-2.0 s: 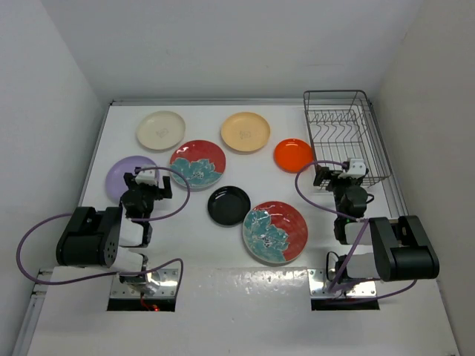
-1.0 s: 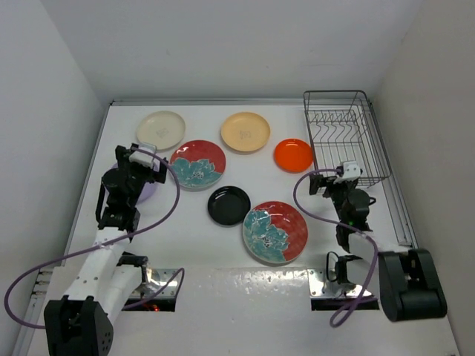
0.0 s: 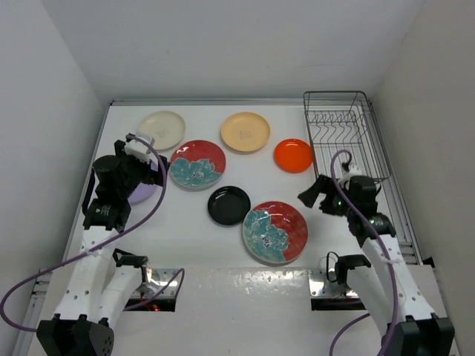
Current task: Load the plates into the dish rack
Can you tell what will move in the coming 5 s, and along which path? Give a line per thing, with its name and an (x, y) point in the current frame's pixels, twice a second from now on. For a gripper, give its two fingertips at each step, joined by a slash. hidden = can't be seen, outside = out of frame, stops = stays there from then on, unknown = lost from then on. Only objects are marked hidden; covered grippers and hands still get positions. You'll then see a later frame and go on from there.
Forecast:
red plate with teal flower: (275, 232) (276, 230) (278, 226) (307, 179) (346, 123) (362, 102) (363, 107) (360, 115) stops
robot's left gripper: (143, 152)/(170, 162) (149, 159)/(174, 169) (149, 161)/(174, 171) (151, 156)/(176, 166) (151, 149)/(175, 160) (158, 138)/(181, 149) (159, 138)/(181, 148) (166, 141)/(185, 150) (167, 153)/(183, 154) (167, 164)/(181, 163) (182, 166)/(184, 166)
robot's right gripper: (299, 195)/(319, 201) (297, 226)/(303, 231) (300, 227)/(301, 228) (320, 154)/(321, 154) (359, 82)/(361, 82) (383, 79)/(384, 79) (381, 81)/(382, 81) (372, 98)/(373, 98) (362, 91)/(385, 84) (325, 83)/(351, 70) (301, 88)/(325, 72)

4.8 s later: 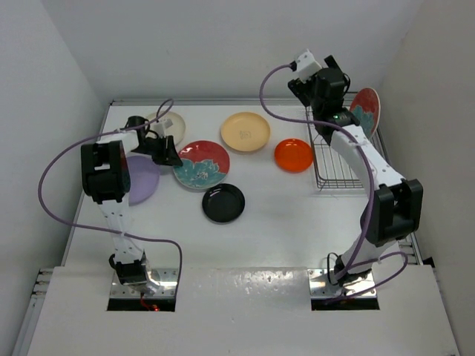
red plate with teal flower: (201, 165) (203, 165) (206, 162) (206, 159) (210, 152) (257, 109) (338, 84) (361, 92) (353, 114) (356, 117) (358, 117)
small black plate: (223, 203) (227, 213) (229, 217) stops
robot's left gripper: (178, 165)/(183, 164) (186, 166)/(186, 166) (186, 133)/(186, 133) (198, 138)/(198, 138) (197, 127)/(199, 130) (151, 71)/(171, 81) (133, 101)/(156, 108) (133, 100)/(156, 108) (135, 101)/(158, 109) (141, 117)/(162, 125) (140, 148)/(156, 153)
robot's right gripper: (310, 86)/(334, 70) (289, 98)/(314, 80) (236, 131)/(248, 126) (220, 145)/(229, 138) (222, 145)/(223, 145) (269, 101)/(270, 101) (376, 79)/(378, 78) (372, 96)/(374, 96) (364, 114)/(366, 114) (356, 96)/(385, 95) (279, 118)/(297, 111)

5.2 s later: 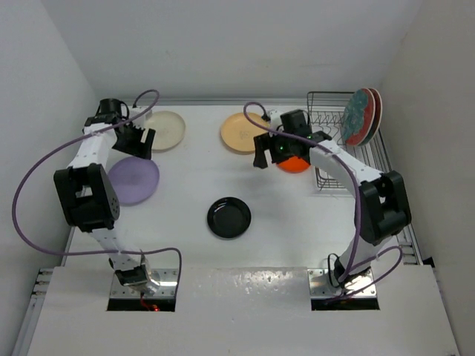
yellow plate: (245, 131) (245, 131) (245, 130) (245, 119) (246, 108) (326, 70) (350, 96) (356, 109) (351, 116) (348, 119) (348, 119)
purple plate: (132, 179) (132, 179) (132, 179) (132, 179) (132, 179) (132, 179) (132, 179) (132, 179) (132, 179) (135, 180) (157, 171)
robot's left gripper: (132, 151)/(151, 158) (126, 167)/(148, 174) (124, 163)/(146, 170) (124, 162)/(145, 168) (124, 149)/(145, 155) (126, 137)/(146, 144) (124, 137)/(144, 143) (119, 140)/(139, 145) (97, 178)/(119, 177) (106, 191)/(122, 190) (124, 187)/(124, 187)
robot's right gripper: (255, 164)/(273, 156) (246, 143)/(264, 147) (256, 137)/(271, 146) (260, 140)/(262, 142) (269, 115)/(270, 115) (366, 65)/(366, 65) (374, 94)/(375, 94) (371, 100)/(372, 100) (357, 114)/(361, 113) (348, 110)/(369, 107) (327, 95)/(357, 89)

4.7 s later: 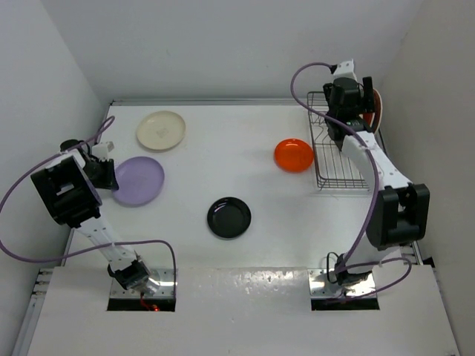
purple plate: (138, 181) (174, 163) (204, 148) (246, 120) hidden hidden (339, 118) stops
cream plate: (160, 130) (160, 130) (160, 130) (160, 130) (160, 130) (160, 130) (160, 130) (160, 130) (162, 130) (183, 132) (216, 132)
robot's left gripper: (115, 188)/(119, 188) (135, 172)/(135, 172) (189, 127)/(189, 127) (177, 118)/(190, 132) (148, 117)/(167, 128) (147, 121)/(166, 131) (140, 128)/(161, 134) (128, 136)/(150, 137) (131, 137)/(147, 135) (153, 133)/(153, 133) (199, 118)/(199, 118)
robot's right gripper: (346, 101)/(372, 97) (284, 107)/(311, 95) (211, 150)/(223, 139) (235, 134)/(238, 133) (356, 96)/(361, 96) (352, 113)/(356, 113) (343, 119)/(355, 119) (336, 112)/(361, 109) (321, 102)/(349, 98) (291, 108)/(318, 101) (231, 136)/(250, 131)

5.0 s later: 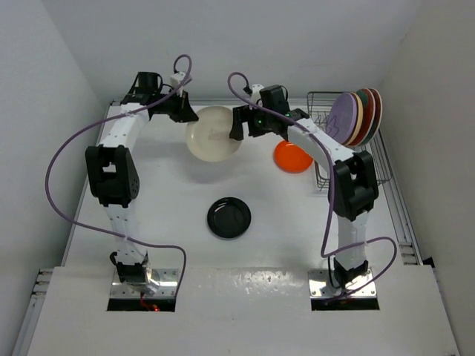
cream plate: (214, 133) (245, 117) (308, 97) (335, 104) (334, 116) stops
small orange plate: (293, 155) (293, 155) (293, 155) (293, 155) (293, 155) (293, 155) (293, 155) (292, 154) (287, 152) (283, 149) (274, 148)
robot's left gripper: (197, 118)/(197, 118) (193, 118)/(205, 125) (148, 114)/(168, 118) (147, 120)/(166, 124) (147, 121)/(166, 125) (147, 120)/(166, 124) (144, 120)/(164, 127) (146, 128)/(166, 134) stops
robot's right gripper: (232, 135)/(251, 129) (242, 140)/(244, 140) (341, 91)/(343, 91) (356, 109)/(359, 109) (342, 121)/(349, 120) (329, 107)/(354, 112) (275, 145)/(291, 156) (281, 158)/(292, 174) (287, 157)/(292, 175) (291, 165)/(291, 165) (284, 163)/(284, 163)

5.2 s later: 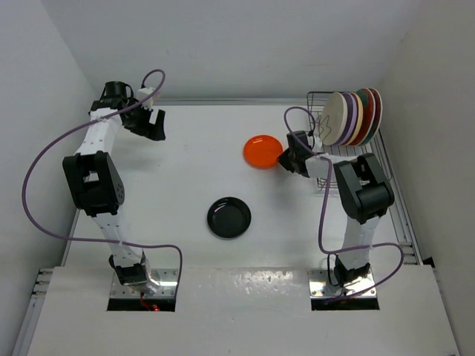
small orange plate: (263, 151) (261, 151) (257, 149) (257, 149) (256, 149) (255, 151) (251, 150) (250, 151) (255, 155) (266, 136) (340, 80)
robot's right gripper: (278, 161)/(279, 161) (274, 154)/(278, 158) (274, 149)/(277, 153) (271, 148)/(277, 153) (273, 154)/(279, 160) (259, 164)/(274, 170) (263, 160)/(270, 164) (267, 161)/(267, 162) (273, 160)/(274, 160) (284, 136)/(284, 136) (358, 84)/(358, 84)

